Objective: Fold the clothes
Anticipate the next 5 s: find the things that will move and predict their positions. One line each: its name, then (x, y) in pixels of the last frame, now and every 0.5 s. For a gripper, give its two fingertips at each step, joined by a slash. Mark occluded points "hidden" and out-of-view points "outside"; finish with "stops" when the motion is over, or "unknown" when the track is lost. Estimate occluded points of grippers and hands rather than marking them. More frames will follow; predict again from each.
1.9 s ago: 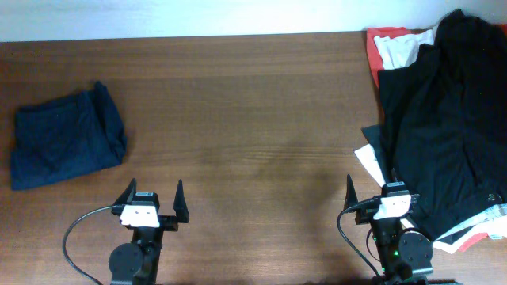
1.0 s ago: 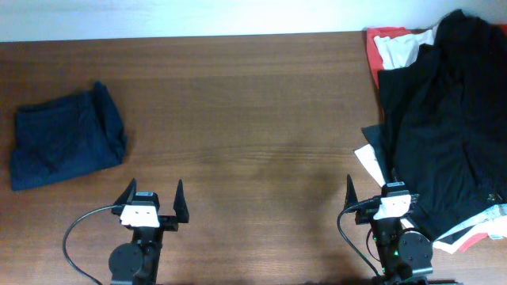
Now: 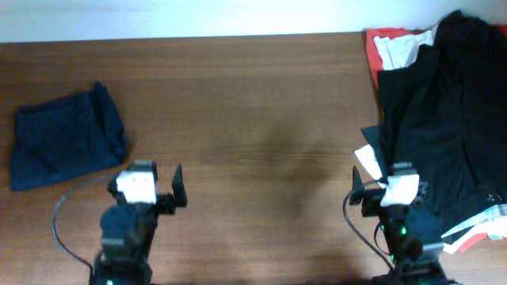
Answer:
black shorts: (448, 141) (448, 141) (442, 139) (410, 129) (379, 119) (347, 122) (315, 127) (284, 133) (256, 131) (255, 131) (237, 141)
robot's left gripper: (135, 166)/(179, 168) (146, 142)/(187, 144) (146, 141)/(187, 143) (146, 141)/(187, 143) (146, 141)/(187, 144) (219, 155)/(249, 163) (320, 196)/(338, 200) (181, 143)/(181, 143) (201, 200)/(230, 185) (246, 237)/(266, 224) (233, 233)/(233, 233)
robot's right gripper: (355, 167)/(399, 163) (375, 91)/(406, 91) (377, 113)/(394, 114) (396, 97)/(396, 97) (246, 97)/(281, 83) (374, 150)/(413, 162) (384, 155)/(423, 170) (384, 155)/(423, 170) (381, 153)/(419, 169) stops

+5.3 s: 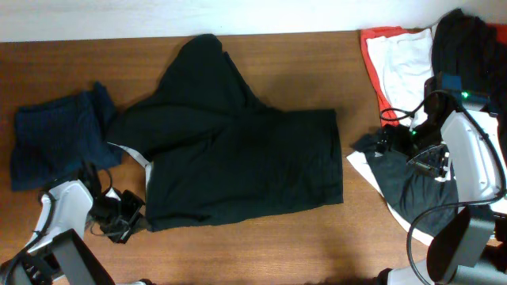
black shorts: (223, 149) (223, 150) (223, 152) (221, 152) (218, 153) (216, 147) (233, 143) (265, 135) (273, 87) (281, 40) (285, 66)
robot's left gripper: (152, 223)/(152, 223) (151, 241)/(165, 225) (163, 244)/(177, 228) (159, 210)/(159, 210) (146, 190)/(146, 190) (146, 189)/(146, 189) (176, 131)/(176, 131) (190, 181)/(190, 181) (132, 46)/(132, 46) outside (194, 119)/(194, 119)
robot's right gripper: (378, 155)/(415, 171) (324, 191)/(351, 204) (334, 195)/(344, 201) (373, 156)/(383, 162) (311, 199)/(331, 205) (296, 237)/(308, 243) (397, 124)/(397, 125) (413, 165)/(413, 166) outside outside (409, 125)/(409, 125)

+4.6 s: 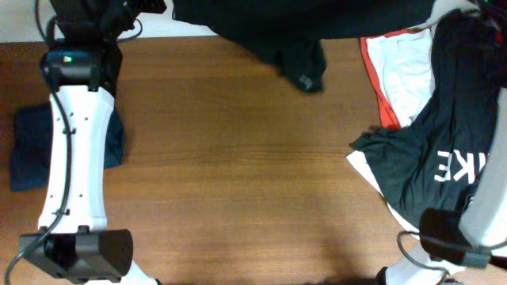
black shorts: (297, 4) (282, 81) (269, 143) (265, 146) (252, 145) (244, 146) (259, 153) (273, 160) (279, 166) (272, 170) (268, 171)
robot's left gripper: outside (197, 153)/(197, 153) (178, 219)/(178, 219) (169, 160)/(169, 160) (141, 161)/(156, 142) (125, 184)/(151, 156) (142, 149)/(174, 136) (196, 137)/(196, 136) (196, 143)/(196, 143) (194, 193)/(194, 193) (171, 150)/(171, 150)
robot's right gripper: outside (404, 153)/(404, 153) (412, 179)/(412, 179) (344, 81)/(344, 81) (330, 65)/(361, 72) (330, 142)/(330, 142) (366, 126)/(384, 132) (358, 116)/(374, 121) (350, 111)/(365, 115) (346, 89)/(347, 89) (332, 101)/(332, 101)

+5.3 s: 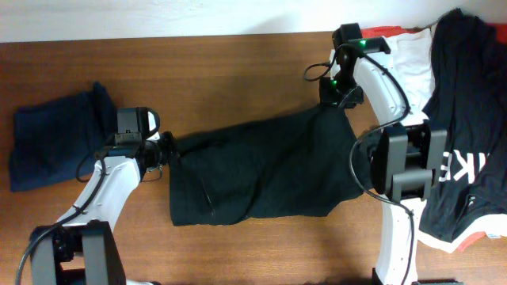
black shorts: (269, 169) (277, 167) (285, 165) (236, 159) (237, 160) (258, 165) (269, 169) (272, 172) (277, 175) (234, 164) (96, 123)
robot's left gripper: (171, 149)/(174, 148) (180, 115)/(180, 115) (184, 165)/(206, 155) (173, 137)/(173, 137) (157, 136)/(157, 136) (247, 133)/(247, 133) (227, 72)/(240, 71) (216, 167)/(225, 166) (225, 126)/(254, 130) (243, 146)/(243, 146) (70, 99)/(70, 99)
robot's right gripper: (325, 105)/(337, 105) (376, 121)/(376, 121) (341, 125)/(366, 130) (259, 189)/(259, 189) (280, 165)/(282, 165) (299, 181)/(300, 181) (334, 125)/(344, 127) (294, 207)/(303, 207) (337, 129)/(350, 130) (339, 132)/(352, 133) (341, 135)/(354, 136)

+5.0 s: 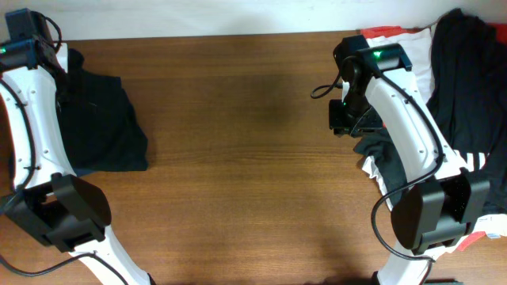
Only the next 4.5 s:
black shorts: (87, 120) (64, 118) (66, 129) (63, 139) stops
folded navy garment: (66, 138) (52, 135) hidden (44, 146) stops
robot's left gripper: (67, 99)/(68, 99) outside/(26, 103) (150, 91)/(188, 96) (159, 135)/(203, 149) (138, 183)/(185, 196) (138, 183)/(185, 196) (137, 184)/(185, 197) (138, 179)/(182, 182) stops
robot's right gripper: (341, 135)/(354, 136) (341, 137)/(355, 138) (332, 137)/(365, 144) (357, 171)/(399, 174) (370, 180)/(415, 183) (351, 175)/(393, 170) stops

